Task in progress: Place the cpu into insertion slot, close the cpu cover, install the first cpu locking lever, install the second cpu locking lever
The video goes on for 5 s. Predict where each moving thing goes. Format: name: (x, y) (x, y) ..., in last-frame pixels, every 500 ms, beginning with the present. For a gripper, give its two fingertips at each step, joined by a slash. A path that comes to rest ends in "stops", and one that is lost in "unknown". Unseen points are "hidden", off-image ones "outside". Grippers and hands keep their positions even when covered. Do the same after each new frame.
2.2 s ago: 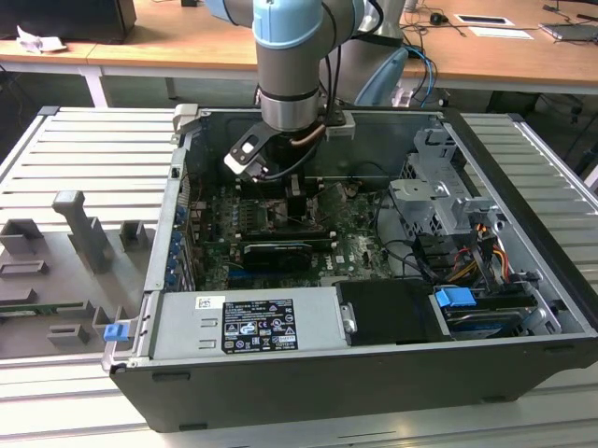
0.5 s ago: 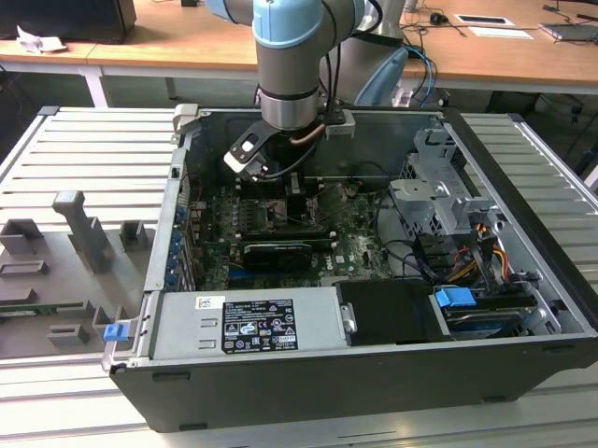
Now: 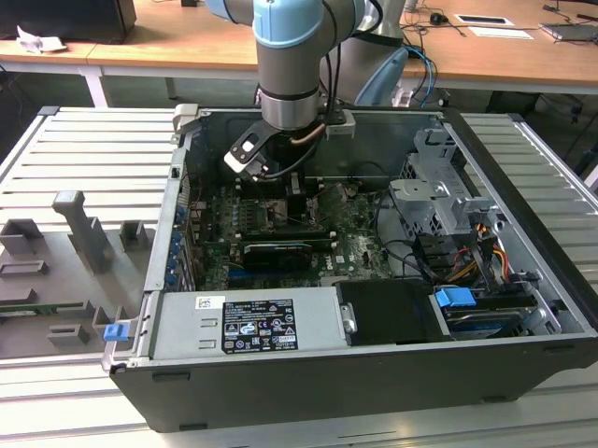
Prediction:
gripper: (294, 227)/(290, 206) (294, 227)/(291, 209) (295, 227)/(292, 209) (295, 228)/(292, 210) (295, 229)/(292, 210) (295, 230)/(292, 208) (295, 230)/(292, 208) (295, 227)/(292, 205) (294, 222)/(292, 207) (294, 216)/(293, 214) (293, 214)/(293, 214)

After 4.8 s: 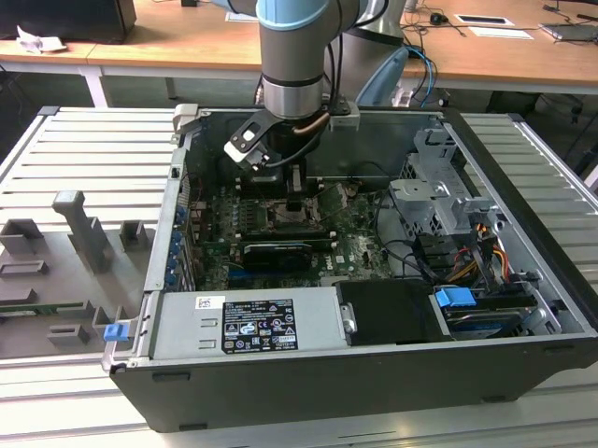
gripper: (293, 214)/(293, 214) (293, 214)/(293, 213) (295, 213)/(295, 213) (295, 212)/(295, 211) (296, 204)/(296, 204) (296, 193)/(296, 193) (302, 192)/(302, 192) (306, 192)/(306, 192) (309, 192)/(309, 192) stops

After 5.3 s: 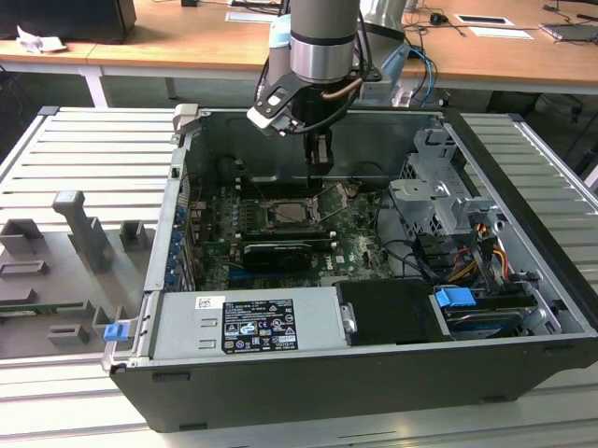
gripper: (314, 192)/(314, 192) (315, 192)/(315, 191) (315, 192)/(315, 191) (315, 191)/(315, 191) (316, 191)/(316, 191) (319, 190)/(318, 190) (321, 190)/(321, 190) (323, 189)/(323, 189) stops

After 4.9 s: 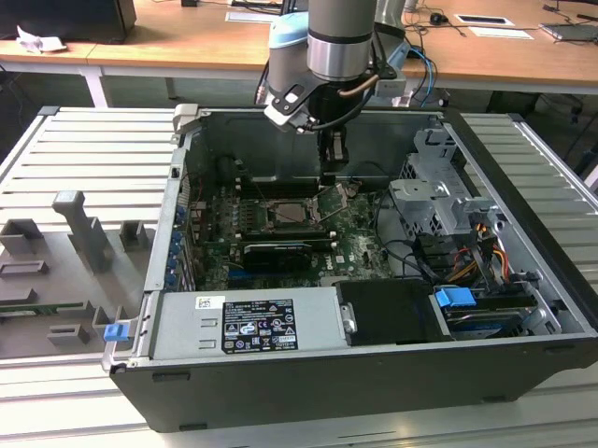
gripper: (327, 188)/(327, 188) (330, 188)/(330, 188) (334, 188)/(334, 188) (337, 188)/(337, 188) (341, 188)/(341, 188) (343, 188)/(343, 188) (344, 188)/(344, 188) (347, 188)/(346, 188) (350, 189)/(350, 189) stops

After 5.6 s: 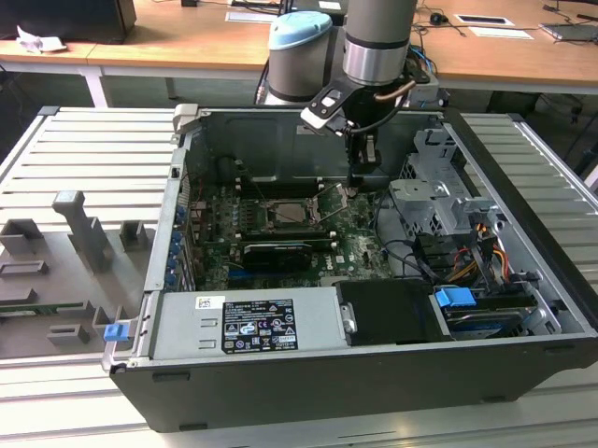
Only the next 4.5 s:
gripper: (355, 190)/(355, 190) (356, 192)/(356, 192) (356, 198)/(356, 198) (353, 199)/(353, 199) (351, 199)/(351, 199) (350, 199)/(350, 199) stops

